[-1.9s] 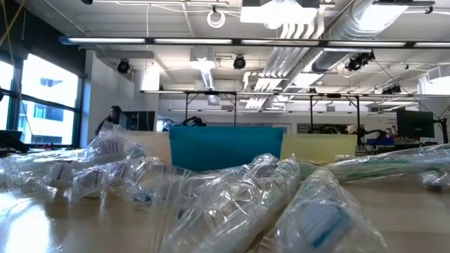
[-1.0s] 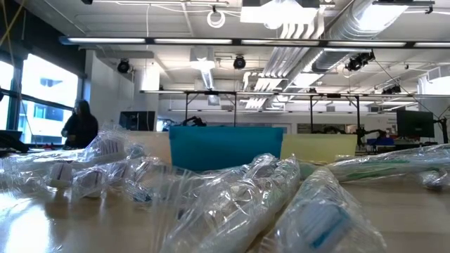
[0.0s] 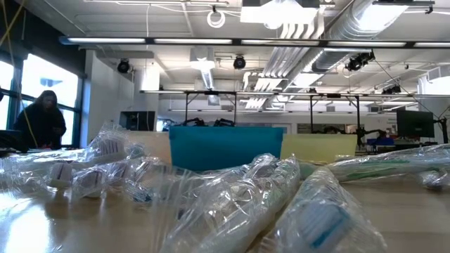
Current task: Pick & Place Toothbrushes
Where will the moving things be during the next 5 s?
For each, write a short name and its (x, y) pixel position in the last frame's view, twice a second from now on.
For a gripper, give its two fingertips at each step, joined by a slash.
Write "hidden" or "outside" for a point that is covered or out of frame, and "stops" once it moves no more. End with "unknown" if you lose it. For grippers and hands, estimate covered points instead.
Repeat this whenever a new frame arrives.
robot's left gripper: outside outside outside outside outside outside (125, 27)/(125, 27) (121, 60)/(121, 60) (122, 65)/(122, 65) stops
robot's right gripper: outside outside outside outside outside (376, 0)/(376, 0) (369, 15)/(369, 15) (370, 17)/(370, 17) (371, 25)/(371, 25) (371, 25)/(371, 25) (370, 19)/(370, 19)

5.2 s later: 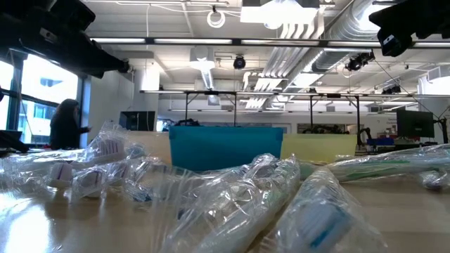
robot's right gripper: (370, 18)/(370, 18) (376, 12)/(376, 12) (373, 10)/(373, 10) (350, 22)/(350, 22) (342, 33)/(342, 33) (343, 60)/(343, 60) (360, 91)/(360, 91) (355, 106)/(355, 106) (360, 125)/(365, 129) (354, 129)/(360, 134) (354, 128)/(361, 133)

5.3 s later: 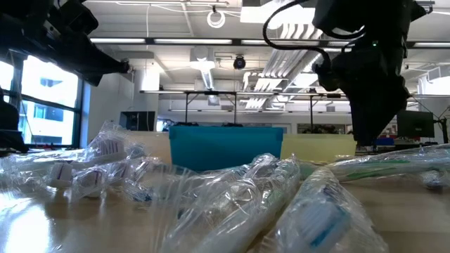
plastic-wrapped pale green toothbrush: (391, 159) (391, 159) (391, 159) (391, 159) (391, 160) (391, 158) (392, 155) (361, 99) (321, 79) (294, 69) (290, 65)
robot's left gripper: (123, 69)/(123, 69) (123, 70)/(123, 70) (121, 74)/(121, 74) (121, 74)/(121, 74) (121, 75)/(121, 75) (121, 75)/(121, 75) (121, 75)/(121, 75) (121, 75)/(121, 75) (124, 68)/(124, 68) (130, 47)/(130, 47) (137, 13)/(137, 13)
robot's right gripper: (358, 141)/(365, 145) (358, 141)/(365, 145) (360, 141)/(367, 144) (366, 164)/(373, 165) (377, 178)/(384, 178) (383, 179)/(384, 179) (384, 168)/(384, 168) (332, 112)/(332, 113) (299, 82)/(299, 83) (281, 69)/(281, 70) (280, 63)/(281, 63)

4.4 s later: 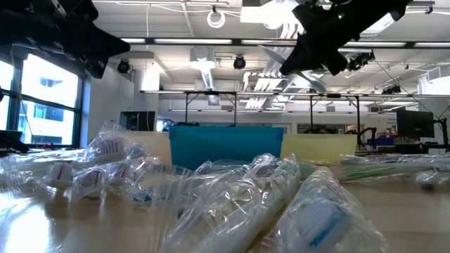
plastic-wrapped pale green toothbrush: (295, 70) (291, 65) (286, 61) (280, 56) (264, 51) (239, 57) (226, 86) (229, 122) (234, 141) hidden hidden
robot's left gripper: (130, 48)/(130, 48) (138, 21)/(138, 21) (140, 39)/(140, 39) (145, 45)/(145, 45) (147, 43)/(147, 43) (148, 45)/(148, 45) (147, 50)/(147, 50) (147, 51)/(147, 51) stops
robot's right gripper: (282, 71)/(282, 72) (282, 67)/(283, 67) (276, 61)/(276, 61) (277, 65)/(277, 65) (252, 44)/(253, 44) (228, 58)/(228, 58) (222, 91)/(222, 91) (226, 128)/(226, 129) (230, 135)/(231, 136) (228, 130)/(230, 130) (230, 97)/(230, 97)

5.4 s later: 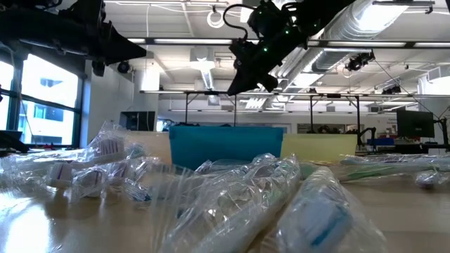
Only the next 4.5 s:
robot's left gripper: (147, 53)/(147, 53) (146, 56)/(146, 56) (146, 60)/(146, 60) (145, 62)/(145, 62) (145, 62)/(145, 62) (145, 62)/(145, 62) (144, 65)/(144, 65) (144, 67)/(144, 67) stops
robot's right gripper: (230, 93)/(230, 93) (224, 88)/(224, 88) (221, 78)/(221, 78) (269, 60)/(269, 60) (298, 48)/(298, 48) (321, 26)/(321, 26) (321, 19)/(321, 20) (310, 10)/(310, 10) (311, 47)/(311, 48) (340, 97)/(340, 97)

